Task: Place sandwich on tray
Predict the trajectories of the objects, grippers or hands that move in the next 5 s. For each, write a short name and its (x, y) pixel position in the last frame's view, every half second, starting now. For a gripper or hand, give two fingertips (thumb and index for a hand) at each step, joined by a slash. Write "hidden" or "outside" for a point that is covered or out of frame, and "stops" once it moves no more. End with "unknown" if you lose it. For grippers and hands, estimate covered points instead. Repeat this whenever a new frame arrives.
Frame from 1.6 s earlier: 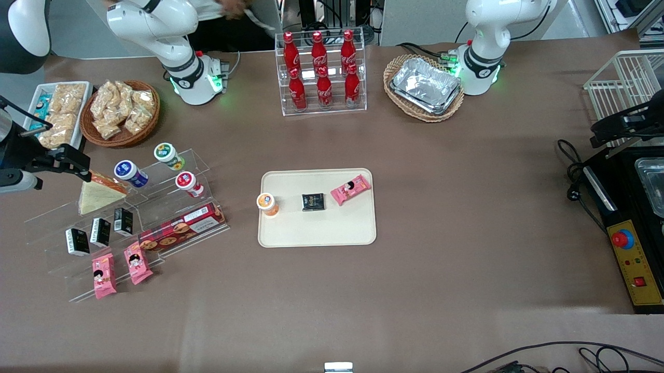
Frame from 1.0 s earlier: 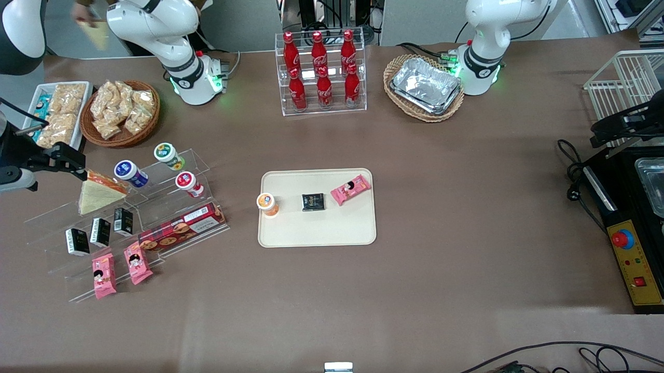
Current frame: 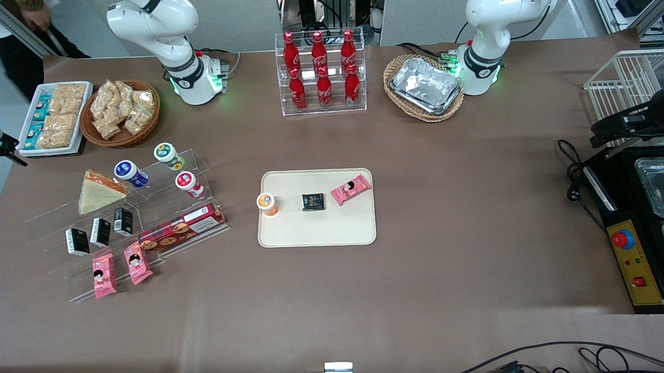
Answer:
wrapped triangular sandwich: (100, 192) (100, 192) (100, 192) (100, 192) (100, 192) (100, 192) (100, 192) (100, 192) (100, 191) (93, 190) (83, 189)
black robot gripper: (26, 165)/(21, 157) (32, 178)/(22, 175) (38, 192)/(24, 193) (46, 199)/(28, 202) (57, 192)/(37, 195) (68, 188)/(48, 191) (80, 191)/(63, 193) (88, 192)/(72, 194) (92, 191)/(79, 193) (87, 188)/(74, 190) (76, 184)/(63, 187)

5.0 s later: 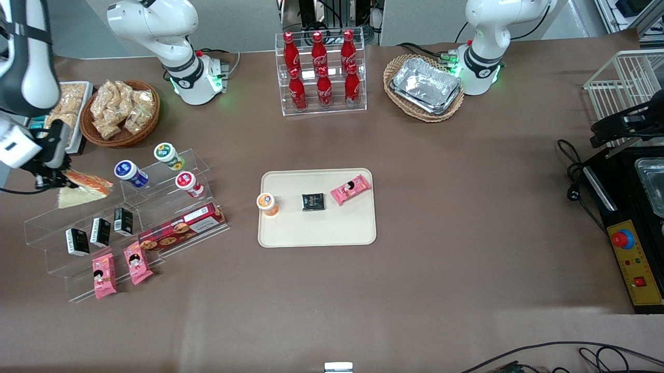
wrapped triangular sandwich: (83, 189) (90, 187) (114, 189) (173, 198) (247, 209) (298, 217) (310, 222) (312, 226) stops
black robot gripper: (76, 184)/(62, 187) (80, 182)/(66, 185) (103, 184)/(89, 189) (166, 196)/(154, 200) (251, 207)/(238, 211) (309, 216)/(296, 220) (320, 221)/(307, 225) (322, 225)/(310, 229) (324, 225)/(310, 233) (326, 223)/(310, 235) (317, 214)/(301, 227)

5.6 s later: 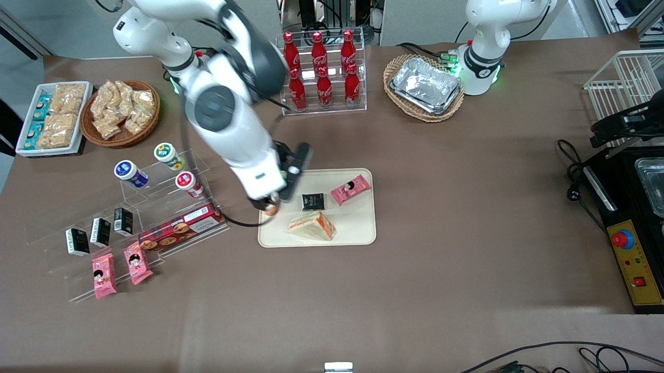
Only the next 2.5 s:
black robot gripper: (290, 193)/(276, 206) (202, 163)/(183, 184) (158, 137)/(133, 163) (139, 130)/(136, 140) (121, 135)/(119, 147) (110, 139)/(110, 150)
human hand on the left: outside (11, 97)/(10, 105) outside outside outside (84, 26)/(80, 34)

